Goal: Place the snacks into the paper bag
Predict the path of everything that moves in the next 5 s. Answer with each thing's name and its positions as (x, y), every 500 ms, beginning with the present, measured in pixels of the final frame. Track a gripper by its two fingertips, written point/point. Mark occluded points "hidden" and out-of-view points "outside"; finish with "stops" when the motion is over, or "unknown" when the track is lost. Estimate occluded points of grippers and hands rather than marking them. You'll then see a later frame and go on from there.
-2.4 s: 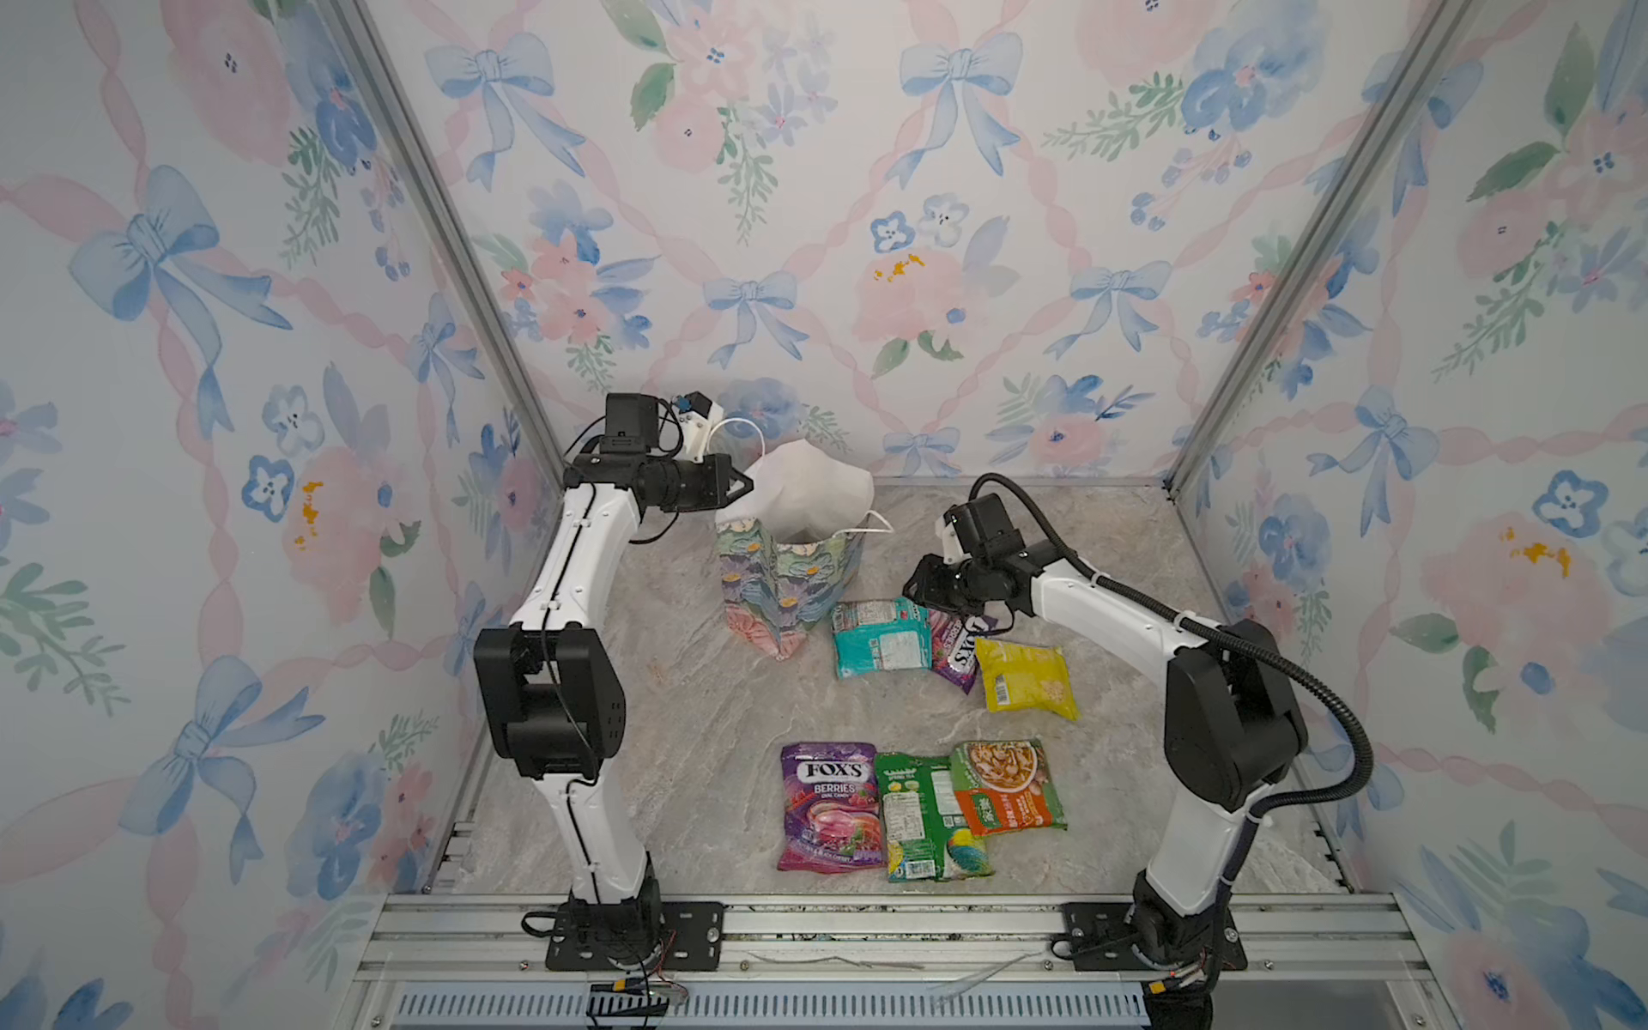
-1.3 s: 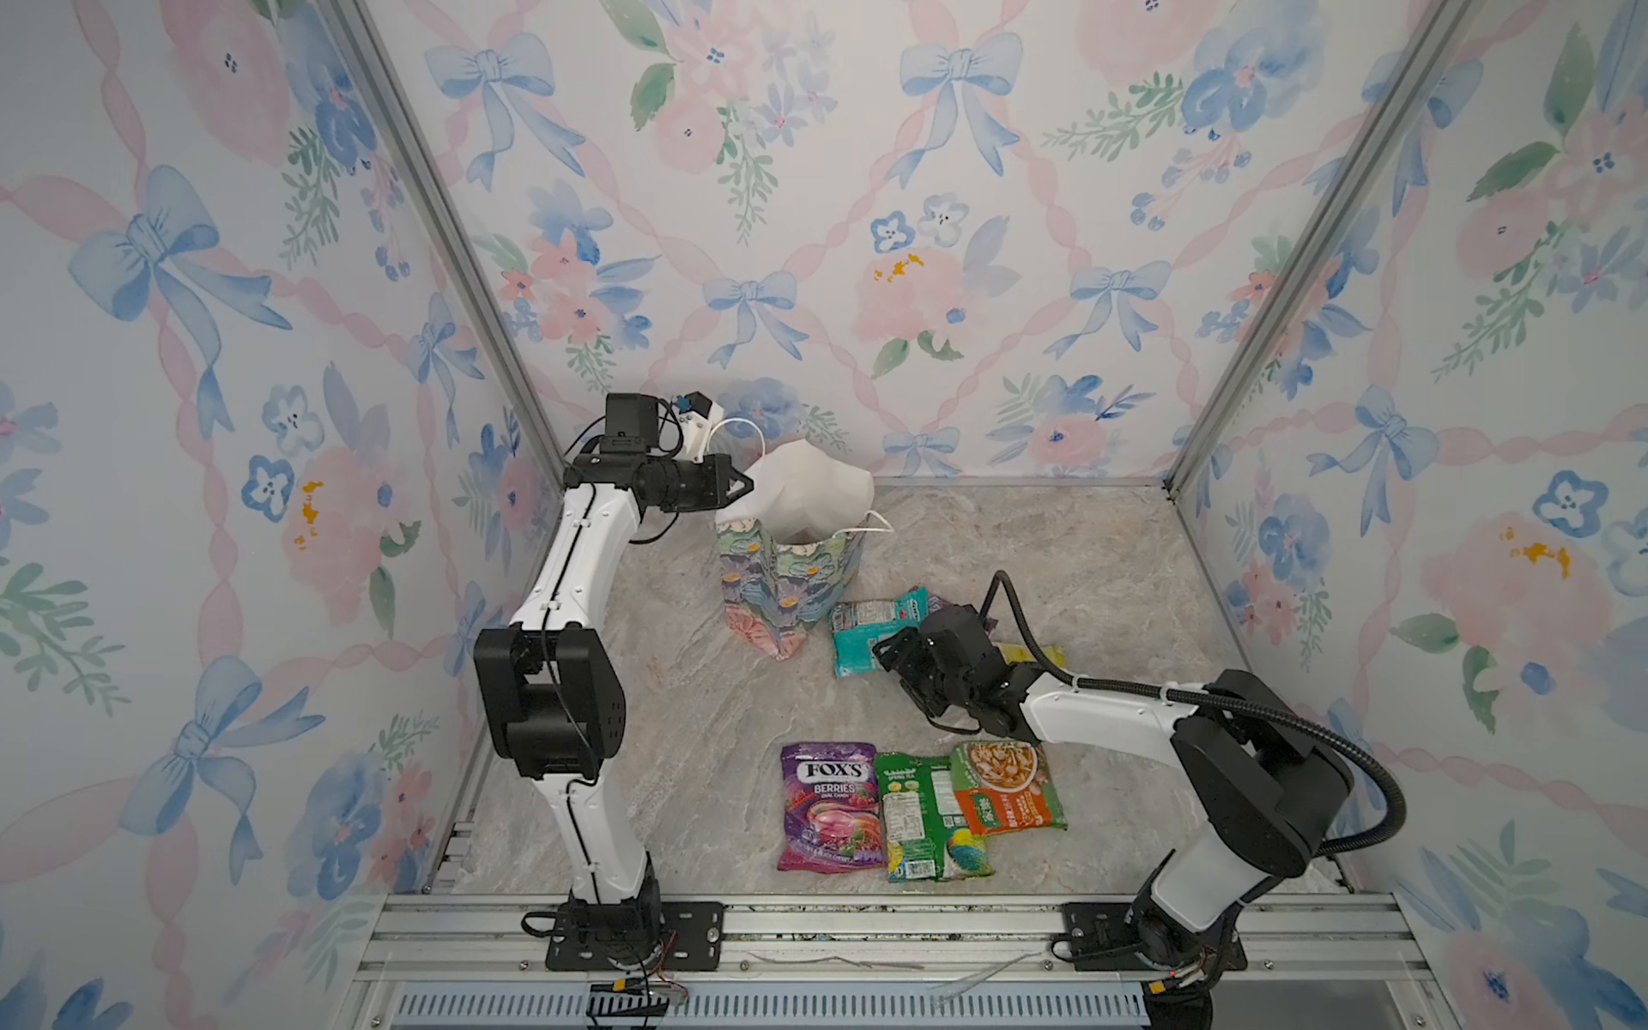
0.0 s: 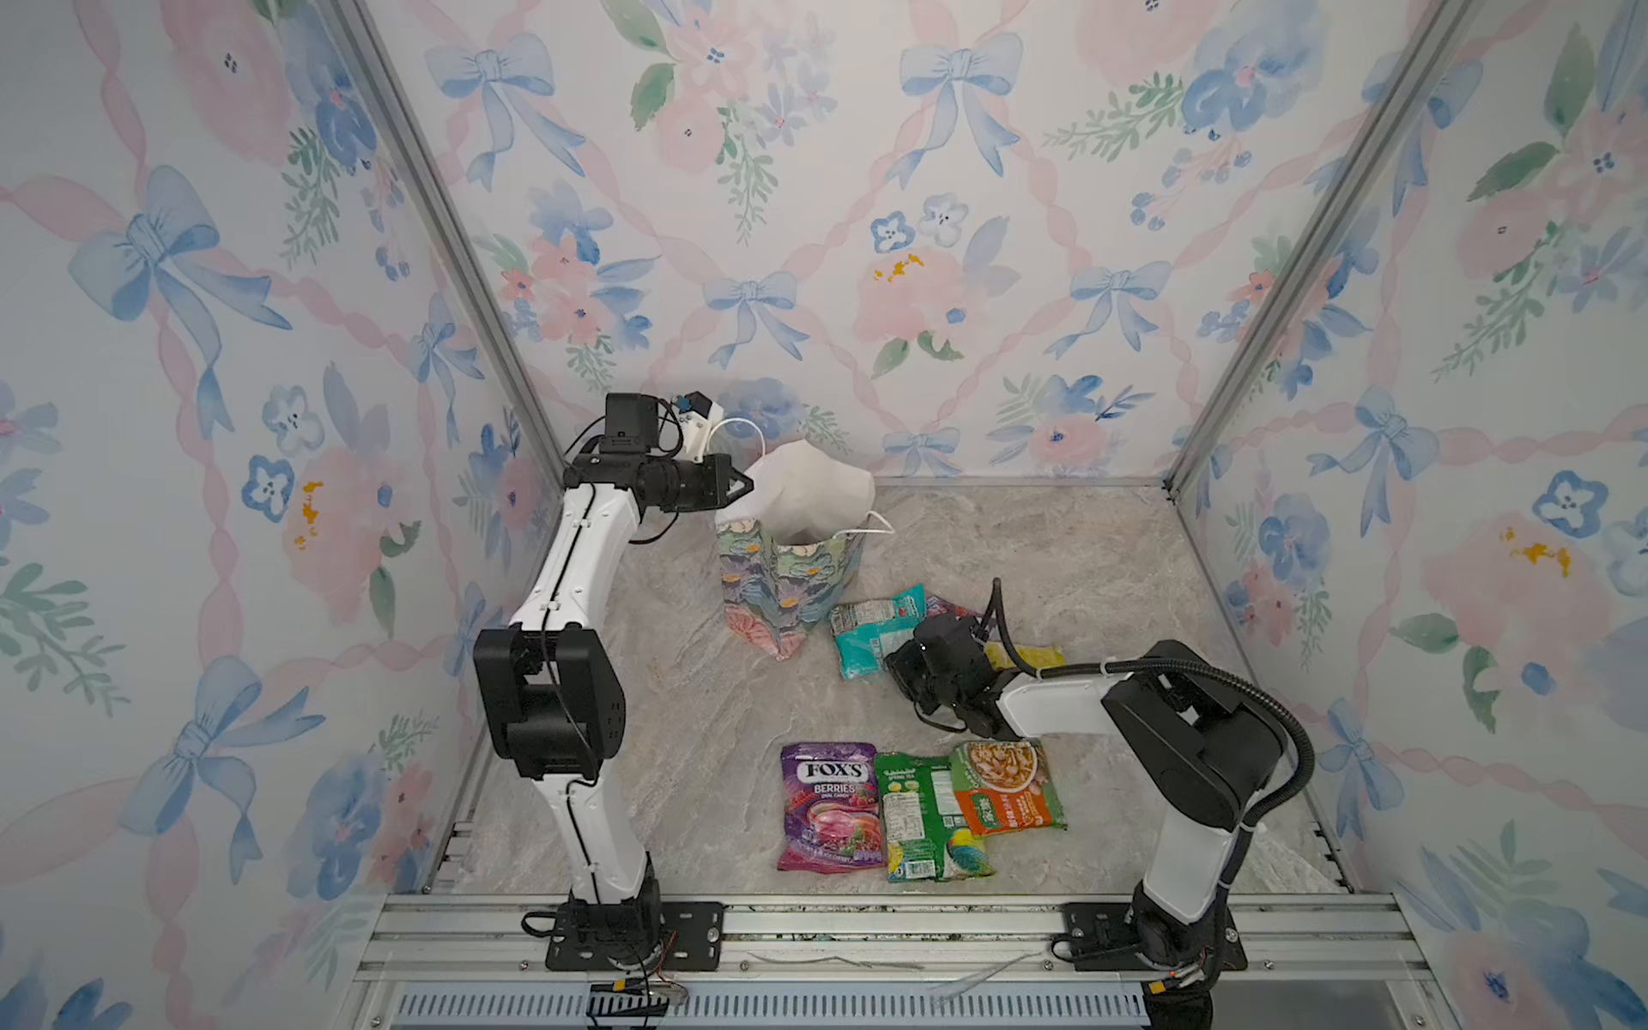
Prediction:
teal snack packet: (883, 628) (892, 619) (914, 584) (924, 512) (894, 437) (809, 452) (800, 489) (796, 489) (802, 480) (791, 492) (793, 498)
robot's right gripper: (889, 657)/(894, 664) (894, 645)/(895, 646) (902, 605)/(904, 605) (940, 513)/(942, 513) (899, 438)/(900, 438) (809, 465)/(810, 465) (802, 496)/(803, 496) (798, 489)/(799, 488) (806, 480)/(808, 480) (783, 496)/(784, 496) (791, 500)/(792, 500)

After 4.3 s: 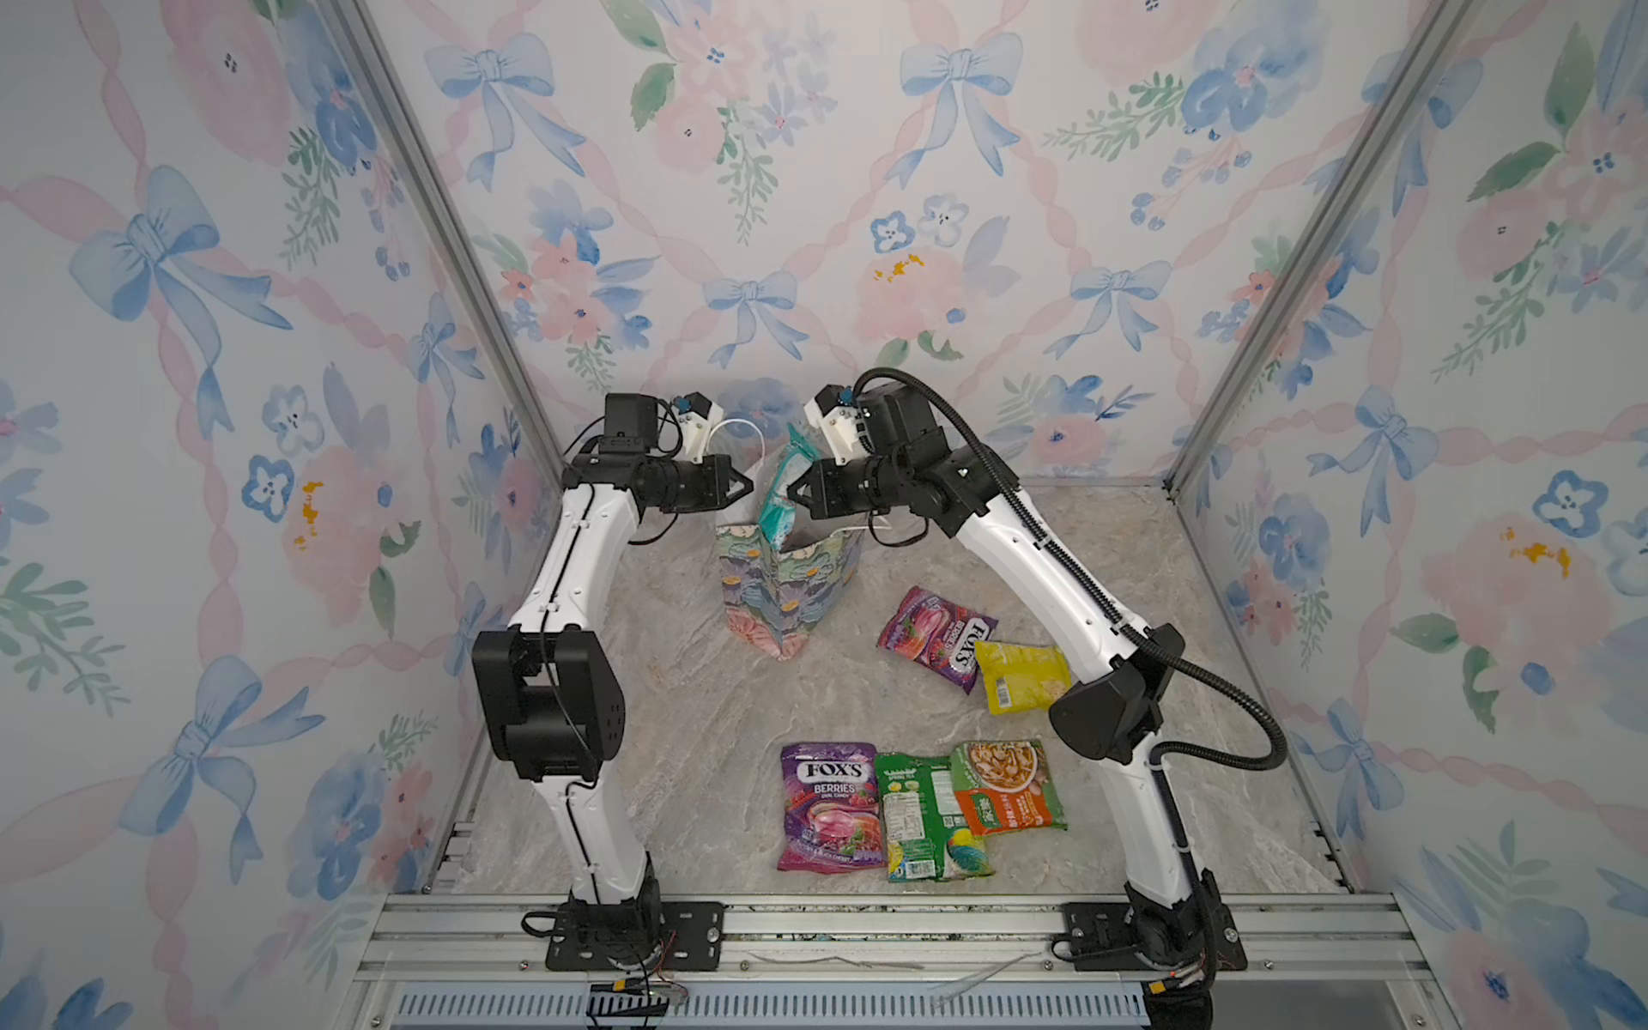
teal snack packet: (791, 489) (792, 496) (795, 503) (804, 538) (809, 554) stops
green snack packet: (930, 816) (930, 816) (930, 816) (930, 816) (930, 816) (930, 816) (930, 816) (927, 811) (891, 762) (880, 754) (878, 752)
robot's right gripper: (788, 493)/(789, 493) (786, 498)/(787, 498) (792, 510)/(794, 510) (788, 497)/(834, 493) (865, 487)/(927, 482) (900, 731)/(966, 715) (890, 831)/(954, 821) (890, 825)/(946, 822) (851, 766)/(902, 760) (889, 716)/(936, 713) (887, 732)/(931, 726)

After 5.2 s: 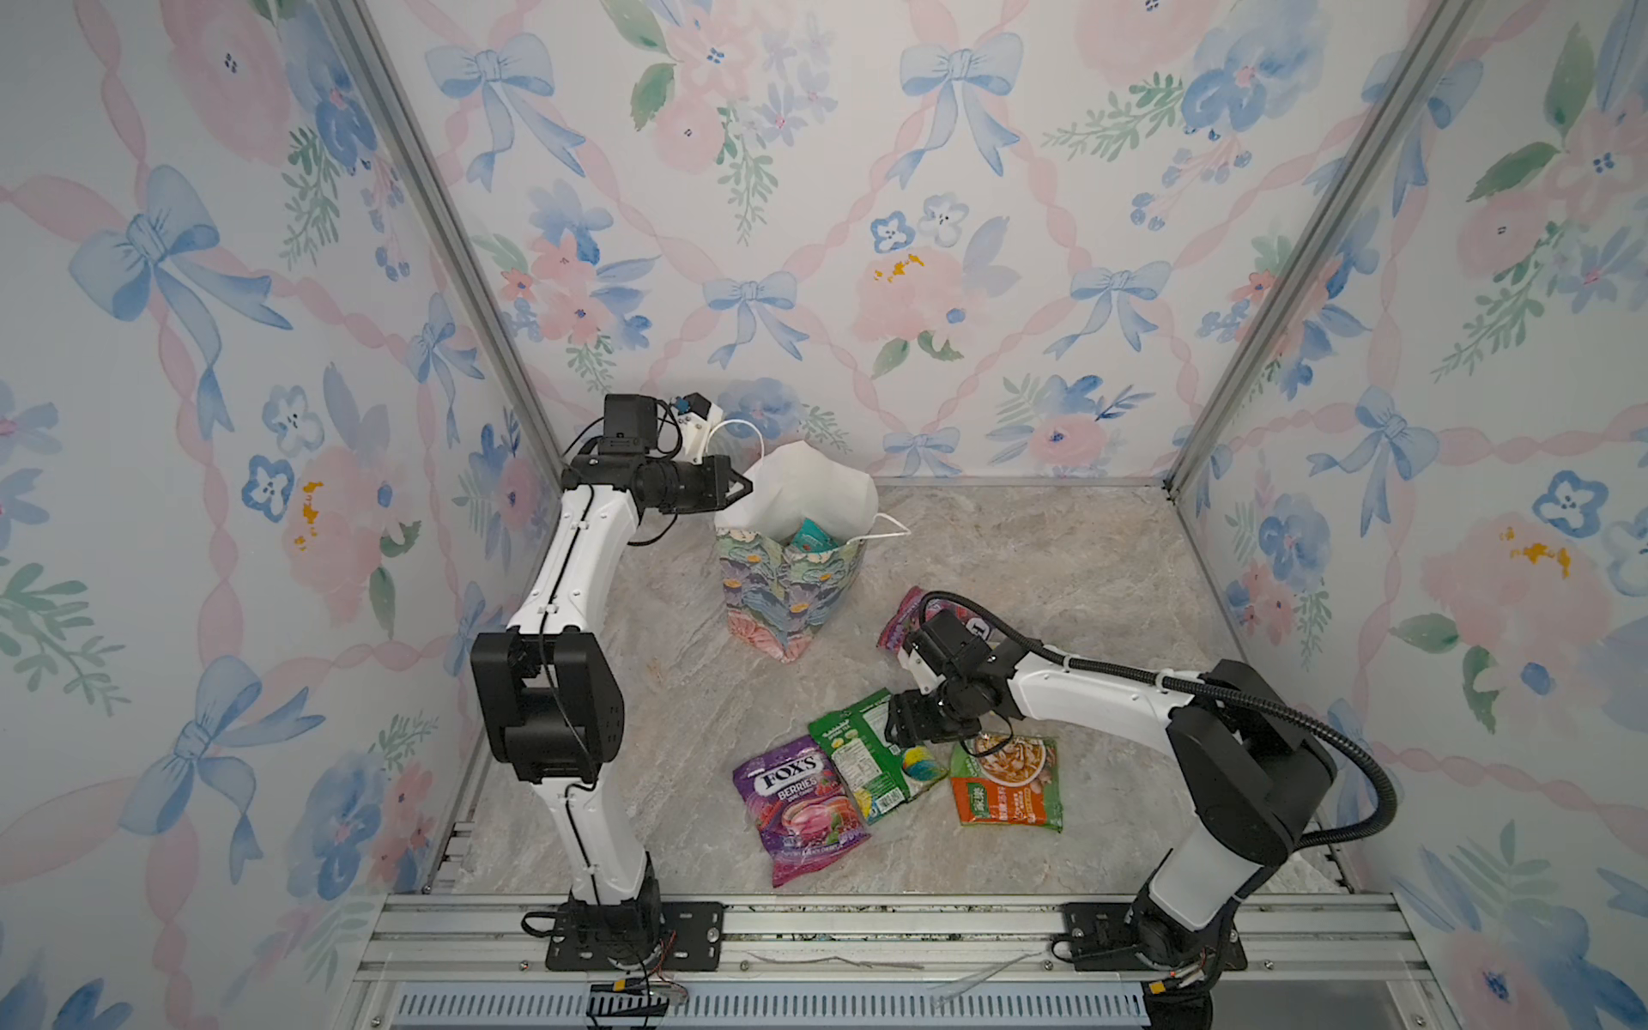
green snack packet: (878, 752) (874, 752) (884, 734) (903, 708) (949, 621) (975, 497) (919, 463) (857, 448) (830, 464) (823, 487) (821, 494)
robot's right gripper: (887, 737)/(927, 732) (881, 738)/(910, 737) (888, 735)/(896, 736) (909, 697)/(917, 699) (958, 626)/(966, 630) (996, 483)/(1004, 487) (935, 417)/(945, 420) (869, 425)/(879, 427) (835, 443)/(843, 447) (831, 475)/(839, 480) (825, 477)/(833, 482)

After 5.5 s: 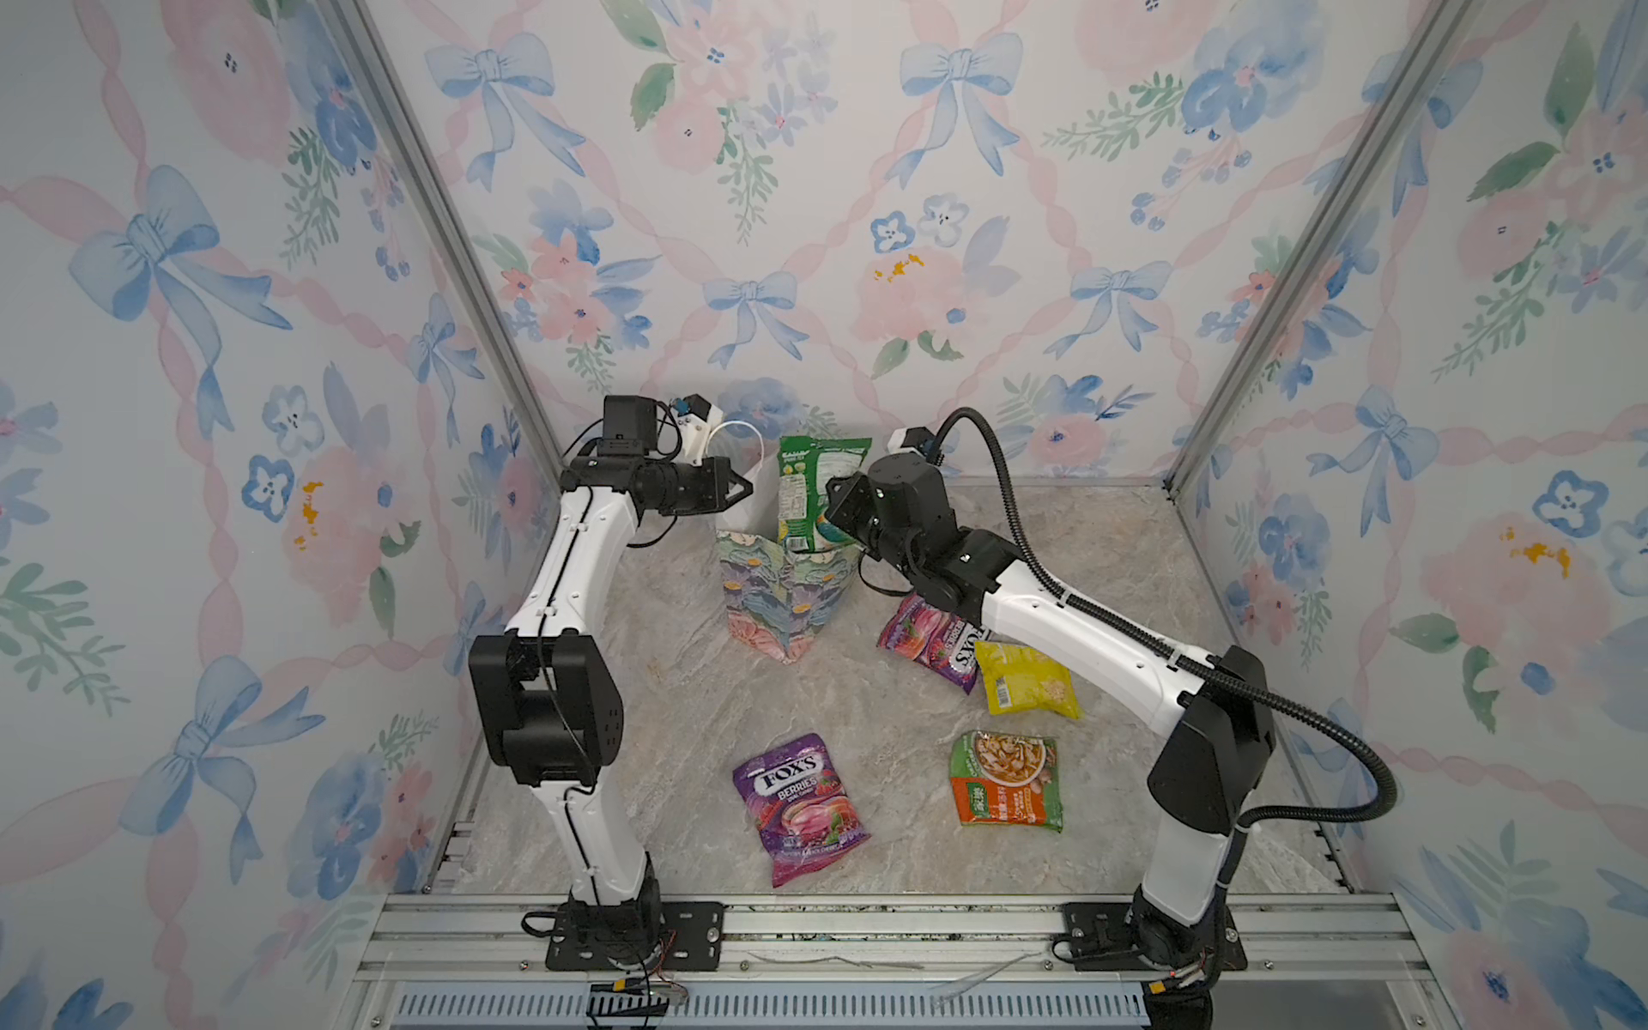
green snack packet: (821, 497) (817, 513) (819, 544) stops
purple Fox's candy packet: (798, 806) (798, 806) (798, 806) (798, 806) (798, 806) (798, 806) (798, 806) (826, 775) (839, 757) stops
robot's right gripper: (830, 483)/(837, 489) (823, 493)/(830, 498) (787, 451)/(831, 479) (814, 440)/(874, 454) (856, 612)/(919, 607) (805, 768)/(866, 748) (790, 809)/(849, 789) (819, 771)/(855, 771) (859, 722)/(898, 733) (871, 722)/(904, 734) (855, 737)/(885, 751)

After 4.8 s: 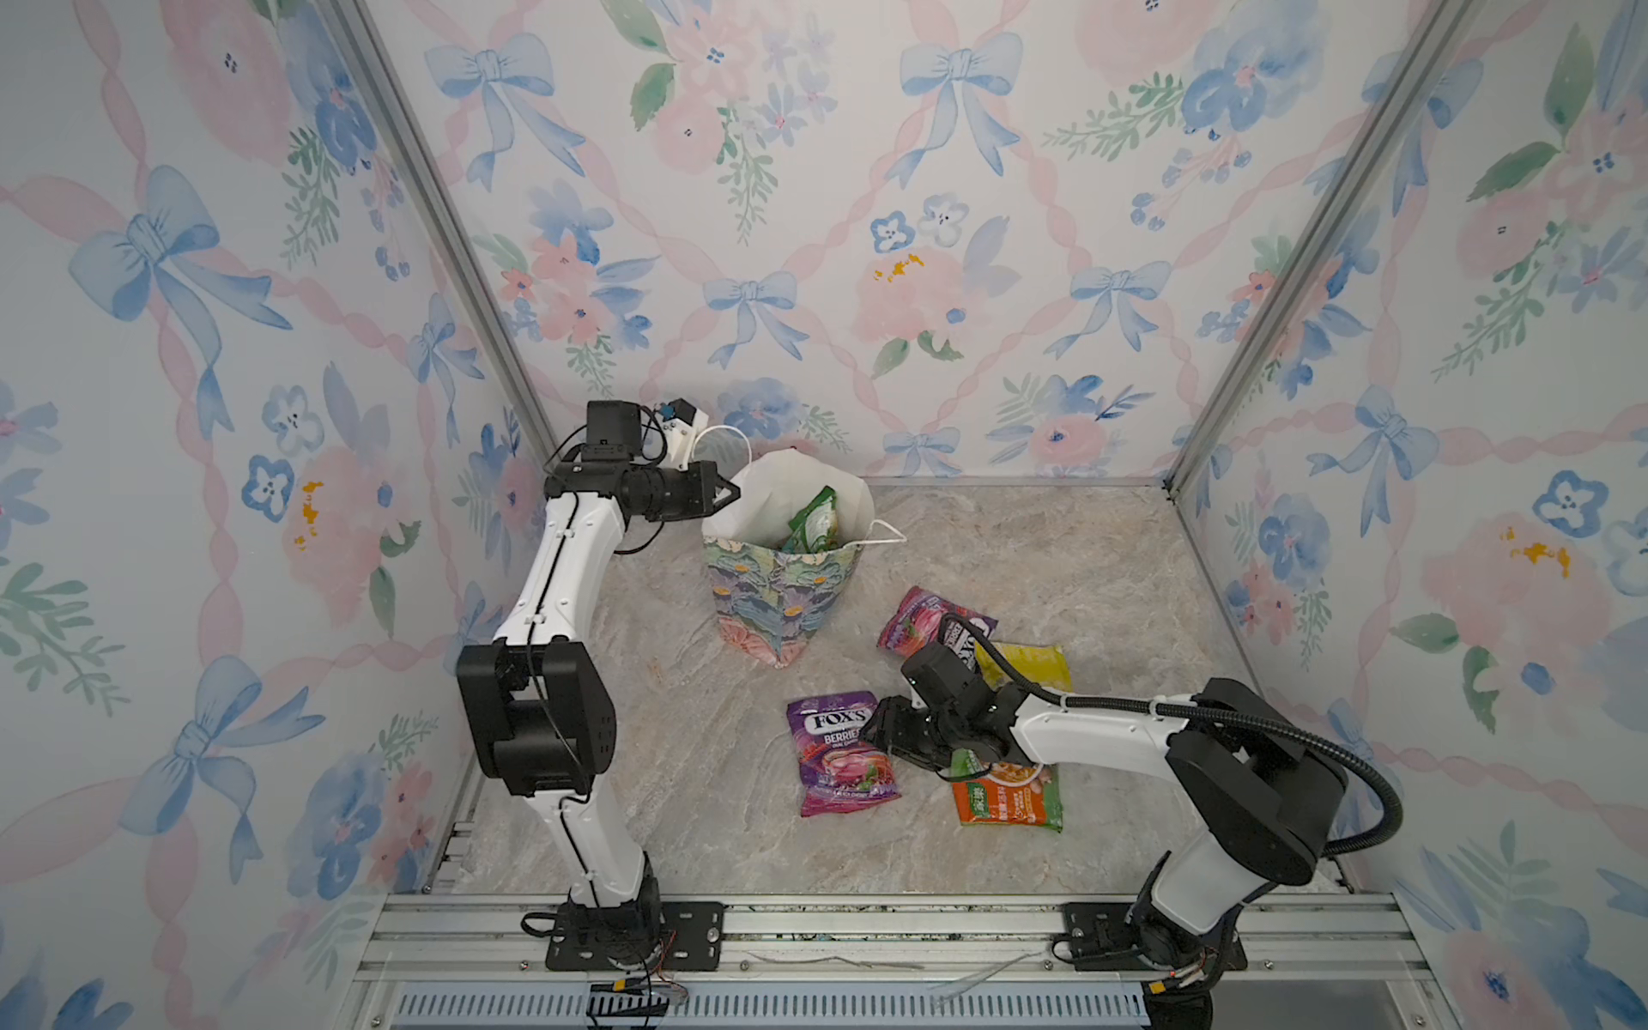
purple Fox's candy packet: (842, 752) (842, 752) (842, 749) (886, 718) (941, 624) (954, 508) (917, 430) (830, 435) (810, 486) (803, 497) (797, 506)
robot's right gripper: (860, 737)/(891, 750) (857, 737)/(881, 749) (867, 735)/(869, 736) (894, 707)/(896, 708) (961, 611)/(964, 613) (990, 478)/(992, 479) (944, 410)/(946, 412) (844, 420)/(847, 421) (821, 474)/(824, 475) (809, 488)/(811, 489) (810, 501)/(812, 502)

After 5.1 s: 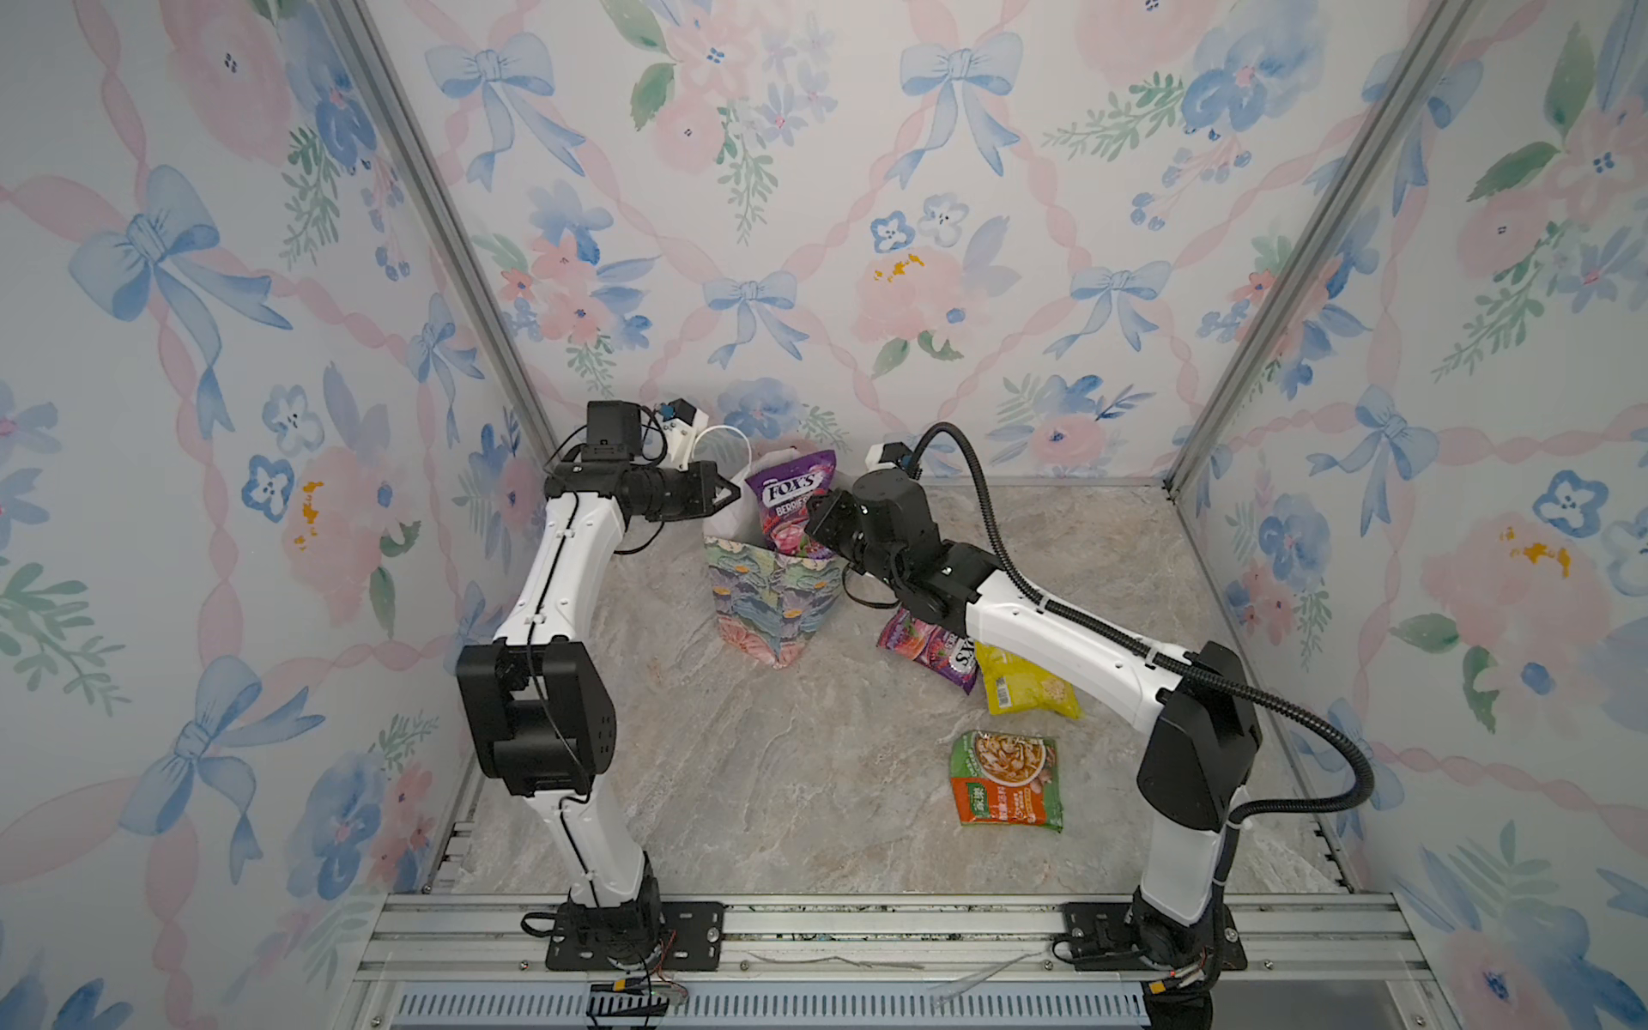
purple Fox's candy packet: (796, 507) (793, 543) stops
robot's right gripper: (810, 499)/(815, 502) (796, 447)/(850, 472) (917, 498)/(981, 514) (923, 645)/(984, 659) (917, 665)/(975, 682) (919, 639)/(976, 651) (888, 653)/(945, 661) (892, 640)/(947, 653) (917, 621)/(959, 633) stops

